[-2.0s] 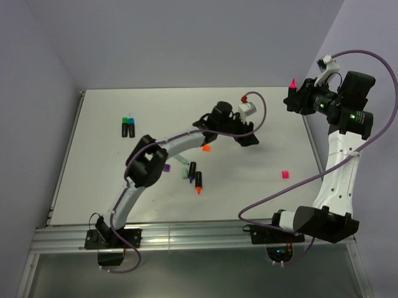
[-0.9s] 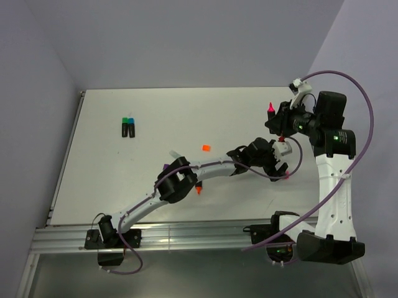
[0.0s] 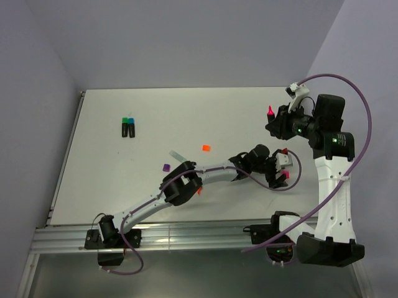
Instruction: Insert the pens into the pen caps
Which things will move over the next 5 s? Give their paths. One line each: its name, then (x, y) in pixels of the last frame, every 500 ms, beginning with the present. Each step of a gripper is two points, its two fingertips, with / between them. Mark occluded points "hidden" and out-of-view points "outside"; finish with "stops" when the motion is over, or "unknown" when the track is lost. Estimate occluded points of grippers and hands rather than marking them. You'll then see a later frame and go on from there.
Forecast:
pink pen cap: (285, 174) (286, 174) (274, 167) (250, 155) hidden (181, 144) (181, 145) (182, 145) (182, 145) (182, 145) hidden
robot's left gripper: (284, 169)/(287, 185) (284, 171)/(285, 179) (278, 172)/(280, 177) (247, 152)/(250, 157) (198, 128)/(204, 130) (177, 140)/(183, 138) (176, 143)/(188, 138) (176, 123)/(192, 130) (181, 119)/(180, 132) (184, 136)/(181, 148) (184, 140)/(180, 151)

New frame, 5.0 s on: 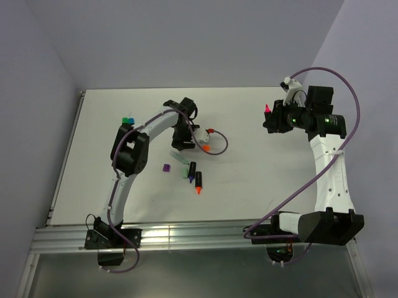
pink pen cap: hidden hidden hidden hidden (185, 59) (198, 59) (211, 62) (215, 64) (217, 66) (219, 68) (220, 65)
black highlighter with pink tip: (269, 119) (269, 119) (268, 121) (250, 117) (227, 113) (212, 97) (215, 89) (217, 88) (219, 88) (221, 87) (223, 81)
robot's left gripper: (184, 140)/(180, 151) (183, 142)/(180, 149) (183, 145)/(182, 148) (191, 116)/(193, 119) (182, 58)/(186, 57) (195, 60)/(199, 59) (210, 60)/(214, 59) (212, 62)/(217, 62) (214, 65)/(219, 65) (219, 71)/(223, 71) (217, 66)/(225, 67)
robot's right gripper: (263, 124)/(266, 124) (263, 125)/(266, 124) (263, 127)/(266, 126) (262, 125)/(265, 124) (223, 118)/(225, 116) (206, 100)/(209, 98) (210, 92)/(213, 91) (213, 91)/(216, 89) (213, 89)/(217, 88) (217, 91)/(220, 89) (217, 85)/(221, 83)

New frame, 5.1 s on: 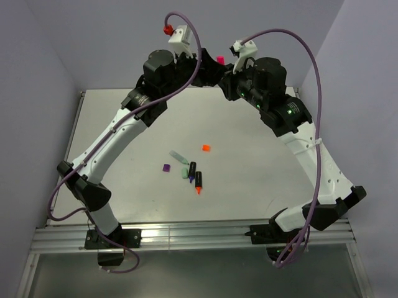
pink pen cap: (221, 63) (218, 61) (214, 68) (203, 93) (199, 102) (196, 105) (196, 107) (196, 109) (197, 112) stops
black highlighter with pink tip: (224, 79) (221, 78) (217, 83) (207, 105) (204, 113) (201, 116) (201, 118) (201, 121) (201, 123) (201, 125) (202, 127)
robot's left gripper: (211, 66)/(227, 68) (202, 68)/(219, 69) (191, 67)/(201, 72) (172, 71)/(172, 71) (194, 85)/(194, 85) (202, 90)/(202, 90) (205, 95)/(205, 95) (206, 97)/(206, 97) (207, 100)/(207, 100) (211, 99)/(211, 99) (211, 102)/(211, 102)
robot's right gripper: (217, 82)/(221, 80) (216, 79)/(220, 77) (212, 86)/(216, 84) (201, 113)/(203, 110) (199, 120)/(200, 117) (197, 123)/(199, 120) (197, 124)/(199, 122) (197, 127)/(199, 124) (197, 131)/(198, 129) stops

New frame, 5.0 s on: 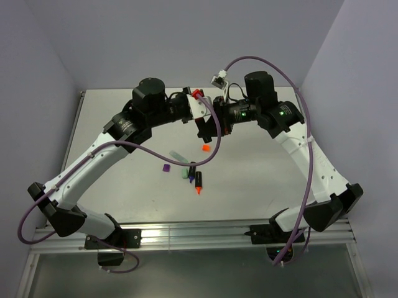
pink pen cap: (198, 114) (198, 111) (200, 106) (201, 101) (201, 99) (203, 90) (202, 93) (200, 96) (199, 100) (198, 103) (196, 111)
black highlighter with pink tip: (202, 127) (203, 122) (203, 117) (203, 112) (204, 110) (205, 102) (204, 106) (203, 109) (202, 112) (201, 114) (200, 123)
robot's left gripper: (211, 102)/(211, 102) (206, 87)/(209, 96) (200, 74)/(209, 90) (199, 67)/(208, 86) (192, 61)/(205, 82) (173, 54)/(189, 72) (171, 71)/(174, 82) (179, 81)/(179, 91) (193, 83)/(195, 89) (200, 93)/(201, 96) (198, 104)/(198, 105)
robot's right gripper: (197, 133)/(199, 132) (199, 129)/(200, 126) (199, 123)/(200, 121) (198, 119)/(199, 116) (198, 117)/(199, 114) (199, 109)/(201, 105) (199, 109)/(200, 106) (197, 118)/(198, 116) (195, 121)/(196, 119) (195, 121)/(196, 119) (195, 130)/(195, 127)

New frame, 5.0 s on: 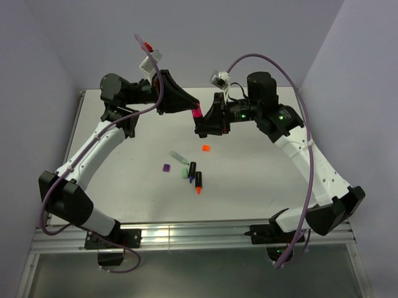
pink pen cap: (197, 110) (196, 112) (198, 107) (201, 110) (202, 116) (205, 118) (209, 115) (207, 115) (202, 100) (204, 92) (202, 96)
black highlighter with pink tip: (200, 123) (201, 124) (203, 118) (206, 121) (207, 127) (210, 128) (213, 124) (210, 125) (203, 113) (202, 104) (200, 109)
robot's left gripper: (198, 104)/(198, 105) (198, 106)/(197, 106) (200, 102)/(200, 103) (203, 106)/(203, 106) (202, 113)/(201, 114) (204, 117)/(204, 118) (213, 116)/(214, 117) (211, 114)/(211, 116) (201, 109)/(198, 119) (194, 111)/(191, 120) (197, 99)/(195, 106)
robot's right gripper: (195, 130)/(195, 127) (196, 130)/(196, 127) (199, 124)/(200, 121) (200, 126)/(201, 124) (203, 134)/(204, 132) (207, 136)/(208, 133) (208, 129)/(209, 125) (205, 131)/(206, 127) (196, 120)/(197, 117) (195, 109)/(195, 107) (193, 116)/(193, 113)

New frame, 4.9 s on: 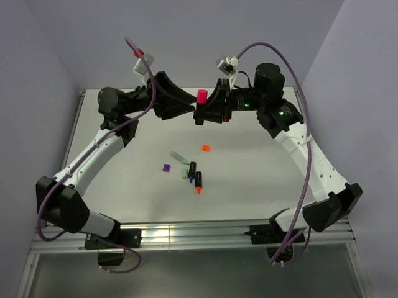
pink pen cap: (202, 96) (200, 98) (199, 97) (190, 95) (146, 98) (124, 110) (111, 118) (116, 117) (122, 119) stops
black highlighter with pink tip: (200, 109) (198, 111) (198, 111) (188, 109) (147, 111) (124, 121) (111, 127) (116, 126) (120, 127) stops
robot's left gripper: (196, 99)/(194, 107) (201, 102)/(200, 107) (201, 102)/(200, 105) (194, 100)/(194, 102) (141, 100)/(143, 100) (107, 117)/(109, 116) (110, 121)/(112, 120) (116, 121)/(118, 120) (120, 124)/(123, 123) (107, 119)/(121, 114) (74, 82)/(97, 86)
robot's right gripper: (193, 116)/(194, 113) (191, 118)/(191, 115) (190, 118)/(190, 115) (188, 125)/(191, 112) (194, 131)/(202, 119) (197, 131)/(205, 120) (198, 134)/(206, 123) (198, 134)/(206, 124) (198, 135)/(205, 126) (198, 135)/(207, 125) (212, 135)/(226, 123)

